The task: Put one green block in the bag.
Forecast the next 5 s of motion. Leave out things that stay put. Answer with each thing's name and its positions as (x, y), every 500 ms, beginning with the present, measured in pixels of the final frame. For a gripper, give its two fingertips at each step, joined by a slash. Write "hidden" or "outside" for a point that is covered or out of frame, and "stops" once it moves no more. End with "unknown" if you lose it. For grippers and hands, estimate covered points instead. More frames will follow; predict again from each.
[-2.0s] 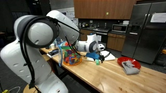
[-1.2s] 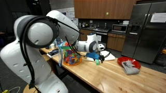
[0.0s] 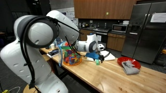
gripper: (102, 63)/(95, 61) (101, 60)/(95, 58) (99, 55)/(93, 54) (99, 52)/(93, 53) (99, 52)/(93, 53) (99, 54)/(92, 54) (99, 58)/(93, 58) (99, 61)/(93, 61) (99, 61)/(93, 61) (99, 60)/(93, 60) (101, 60)/(94, 60)

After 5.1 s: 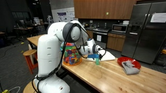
long green block: (97, 61) (97, 61) (97, 61) (97, 61) (95, 59) (94, 56) (92, 53) (90, 48) (87, 44) (81, 41) (75, 41)
gripper: (101, 60)/(94, 60) (100, 60)/(94, 60) (99, 61)/(96, 61) (99, 62)/(96, 62) (98, 62)/(96, 62) (96, 58)/(94, 58) (94, 52)/(92, 53) (92, 47)/(90, 48) (90, 42)/(87, 43) (83, 39)/(81, 39) (76, 39)/(73, 39)

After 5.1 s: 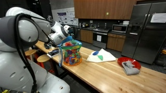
gripper: (75, 39)/(72, 40) (75, 42)/(71, 43) (79, 43)/(74, 44) (81, 43)/(75, 45) (81, 42)/(75, 43) (86, 41)/(80, 41) (92, 45)/(87, 44) (96, 53)/(90, 52) (96, 59)/(89, 58) (95, 59)/(88, 58) (93, 59)/(87, 58)

